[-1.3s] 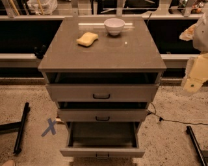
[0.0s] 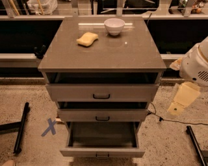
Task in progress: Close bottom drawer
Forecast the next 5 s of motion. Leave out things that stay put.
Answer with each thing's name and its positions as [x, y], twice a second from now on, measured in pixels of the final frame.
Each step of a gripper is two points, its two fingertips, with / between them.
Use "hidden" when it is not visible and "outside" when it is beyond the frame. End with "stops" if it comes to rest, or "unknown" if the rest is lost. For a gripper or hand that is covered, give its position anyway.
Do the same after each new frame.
robot gripper with yellow fingers: [170, 118]/[169, 108] [157, 126]/[156, 117] [144, 135]/[143, 126] [134, 148]/[133, 143] [131, 153]/[129, 148] [128, 157]/[126, 154] [125, 165]/[123, 165] [124, 165]/[122, 165] [123, 165]/[121, 165] [123, 165]/[121, 165] [125, 165]/[123, 162]

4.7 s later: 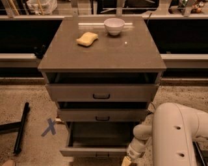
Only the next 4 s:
gray drawer with black handle: [102, 140] [102, 139] [102, 136] [102, 135] [102, 133] [102, 131] [102, 128] stops
robot gripper with yellow fingers: [124, 165]/[122, 165] [124, 163]/[122, 160] [121, 157]/[119, 154] [121, 156]/[120, 153] [122, 153]/[120, 150] [122, 145]/[120, 142] [122, 137]/[120, 134] [124, 138]/[122, 135] [126, 139]/[124, 135]

